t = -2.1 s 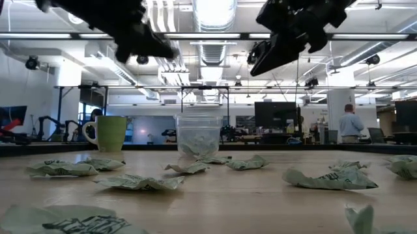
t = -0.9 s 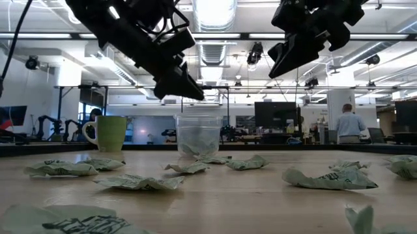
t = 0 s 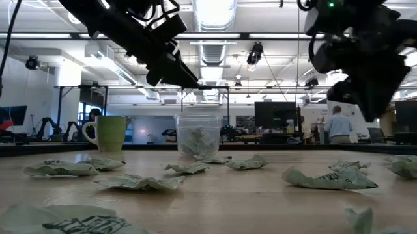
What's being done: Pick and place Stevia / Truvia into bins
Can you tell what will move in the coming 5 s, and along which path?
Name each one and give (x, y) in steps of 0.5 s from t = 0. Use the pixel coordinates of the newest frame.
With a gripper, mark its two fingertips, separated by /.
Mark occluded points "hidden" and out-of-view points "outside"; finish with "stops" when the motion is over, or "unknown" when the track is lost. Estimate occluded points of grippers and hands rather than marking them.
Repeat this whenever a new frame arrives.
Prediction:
pale green sweetener packet: (402, 161) (402, 161) (401, 161) (386, 157) (362, 149) (321, 126) (255, 78) (221, 86) (206, 97) (198, 122) (194, 140)
robot's left gripper: (194, 80)/(195, 84) (194, 81)/(195, 85) (193, 82)/(194, 86) (193, 82)/(194, 87) (193, 82)/(194, 87) (193, 82)/(194, 87) (193, 82)/(194, 87) (168, 92)/(169, 98) (142, 93)/(140, 93) (122, 103)/(115, 100) (104, 141)/(91, 140)
robot's right gripper: (379, 118)/(374, 121) (401, 147)/(395, 148) (399, 153)/(394, 154) (403, 166)/(398, 166) (375, 156)/(375, 156) (305, 127)/(305, 127) (244, 68)/(244, 68) (221, 86)/(221, 86) (204, 94)/(204, 94) (199, 94)/(200, 92) (212, 105)/(211, 102)

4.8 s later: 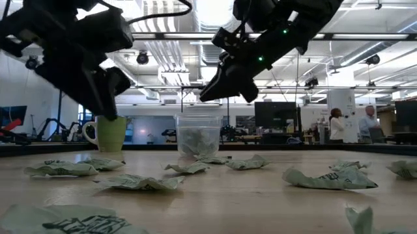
pale green sweetener packet: (102, 164) (101, 163) (96, 163) (121, 139) (164, 85) (186, 87) (197, 121) (201, 138) stops
pale green sweetener packet: (349, 166) (349, 166) (349, 166) (349, 166) (349, 166) (349, 166) (349, 166) (348, 166) (337, 162) (282, 126) (227, 91)
robot's left gripper: (112, 118)/(101, 114) (97, 162)/(84, 163) (96, 163)/(93, 163) (117, 145)/(117, 145) (157, 78)/(157, 78) (180, 90)/(180, 90) (183, 90)/(185, 96) (183, 87)/(186, 95) (184, 86)/(186, 94) (183, 83)/(186, 91) (167, 78)/(169, 86)
robot's right gripper: (203, 99)/(203, 96) (224, 97)/(223, 96) (278, 99)/(274, 100) (328, 128)/(321, 131) (336, 134)/(328, 137) (338, 139)/(331, 141) (348, 137)/(336, 142) (355, 167)/(338, 170) (338, 168)/(336, 168) (278, 134)/(278, 134) (223, 82)/(223, 82)

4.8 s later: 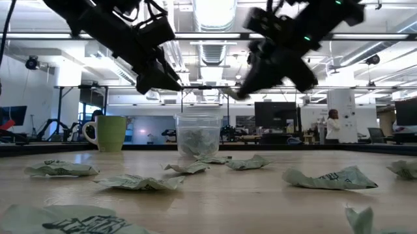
pale green sweetener packet: (235, 94) (215, 88) (203, 94) (200, 115) (199, 136) stops
pale green sweetener packet: (62, 169) (62, 169) (62, 169) (62, 169) (62, 169) (62, 169) (64, 163) (81, 145) (156, 89) (188, 98) (195, 134)
robot's left gripper: (175, 78)/(178, 86) (159, 80)/(155, 83) (133, 100)/(118, 91) (118, 112)/(100, 103) (100, 120)/(77, 109) (91, 166)/(65, 164) (85, 169)/(74, 169) (92, 146)/(91, 146) (166, 79)/(166, 79) (187, 91)/(187, 91) (188, 92)/(188, 96)
robot's right gripper: (237, 94)/(237, 94) (215, 83)/(215, 83) (205, 102)/(205, 102) (204, 102)/(204, 100) (208, 102)/(207, 98) (222, 97)/(219, 95) (240, 83)/(237, 83) (290, 76)/(283, 80) (286, 115)/(279, 118) (260, 114)/(255, 115) (239, 107)/(235, 108)

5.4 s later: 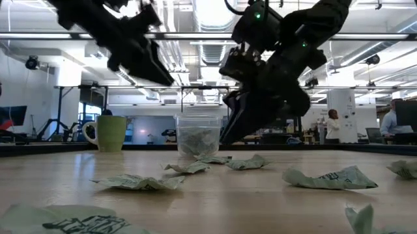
pale green sweetener packet: (213, 159) (213, 159) (213, 159) (209, 160) (207, 156) (205, 147) (203, 139) (201, 133) stops
robot's left gripper: (171, 80)/(169, 83) (153, 56)/(150, 56) (152, 55)/(150, 54) (153, 54)/(150, 54) (152, 55)/(150, 54) (152, 55)/(149, 55) (152, 56)/(149, 55) (148, 63)/(144, 61) (85, 92)/(66, 77) outside outside
robot's right gripper: (225, 142)/(223, 142) (224, 149)/(221, 148) (229, 153)/(224, 151) (224, 166)/(220, 164) (222, 153)/(222, 153) (214, 111)/(214, 111) (212, 108)/(212, 108) (214, 99)/(213, 97) (246, 88)/(240, 88) (252, 93)/(247, 93) (254, 90)/(249, 91)

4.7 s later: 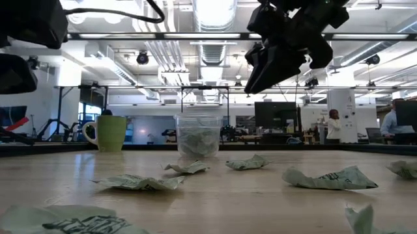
pale green sweetener packet: hidden hidden hidden hidden (96, 123) (177, 99) (194, 107) (197, 128) (198, 132) stops
robot's left gripper: outside outside outside outside (113, 113)/(113, 113) (182, 94)/(182, 95) (197, 104)/(196, 104) (198, 99)/(198, 104) (176, 75)/(173, 76) (160, 63)/(155, 60) (157, 67)/(151, 66)
robot's right gripper: (253, 92)/(248, 92) (254, 90)/(249, 90) (253, 90)/(249, 90) (253, 90)/(250, 90) (254, 90)/(250, 91) (253, 91)/(250, 91) (256, 94)/(252, 94) (256, 94)/(252, 94) (271, 91)/(264, 93) (266, 105)/(254, 107) (263, 148)/(249, 149)

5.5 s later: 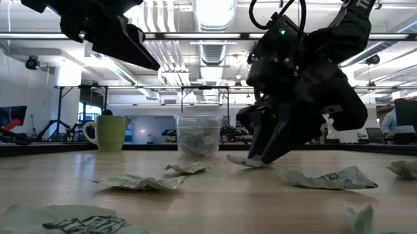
pale green sweetener packet: (250, 161) (245, 154) (229, 136) (205, 109) (196, 107) (197, 120) (198, 127) stops
robot's left gripper: (157, 67)/(151, 66) (157, 68)/(151, 66) (155, 70)/(149, 69) (155, 68)/(150, 67) (155, 69)/(149, 67) (155, 69)/(149, 67) (155, 69)/(149, 68) (159, 73)/(145, 65) (183, 114)/(164, 110) (185, 154)/(166, 156) (182, 167)/(167, 171)
robot's right gripper: (262, 160)/(252, 160) (255, 157)/(255, 157) (240, 112)/(240, 112) (210, 83)/(210, 83) (200, 110)/(200, 110) (204, 115)/(204, 114) (213, 93)/(215, 91) (247, 73)/(244, 74) (280, 63)/(275, 65) stops

